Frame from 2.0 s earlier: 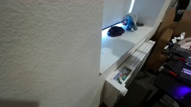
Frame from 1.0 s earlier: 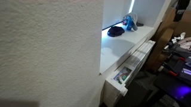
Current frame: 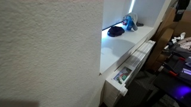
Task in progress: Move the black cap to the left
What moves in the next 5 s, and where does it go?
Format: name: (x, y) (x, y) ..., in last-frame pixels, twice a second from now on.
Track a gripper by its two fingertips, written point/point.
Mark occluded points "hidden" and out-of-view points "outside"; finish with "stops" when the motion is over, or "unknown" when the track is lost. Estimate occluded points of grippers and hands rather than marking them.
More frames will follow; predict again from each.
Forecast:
gripper: (175, 21)/(177, 20) (173, 22)/(176, 24) (166, 32)/(167, 41) (157, 36)/(153, 45) (156, 32)/(149, 40) (161, 21)/(151, 24) (160, 18)/(149, 20) outside (143, 14)/(134, 11) (141, 15)/(132, 13) (136, 24)/(128, 22)

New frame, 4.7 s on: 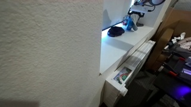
black cap: (116, 31) (116, 31) (116, 31) (116, 31) (116, 31) (116, 31) (116, 31) (116, 31) (116, 31) (114, 29) (111, 25)
gripper: (138, 19)/(129, 18) (136, 24)/(128, 22) (132, 25)/(124, 22) (127, 27)/(120, 25) (126, 26)/(120, 22) (124, 26)/(118, 22) (123, 31)/(117, 28) (123, 31)/(117, 28) (122, 32)/(119, 30) (121, 31)/(120, 31) (118, 24)/(118, 23)

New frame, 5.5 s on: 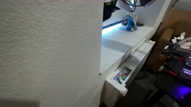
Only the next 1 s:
black cap: (104, 14) (97, 28) (98, 53)
gripper: (111, 10)/(111, 10) (100, 24)/(100, 24) (100, 36)/(97, 36)

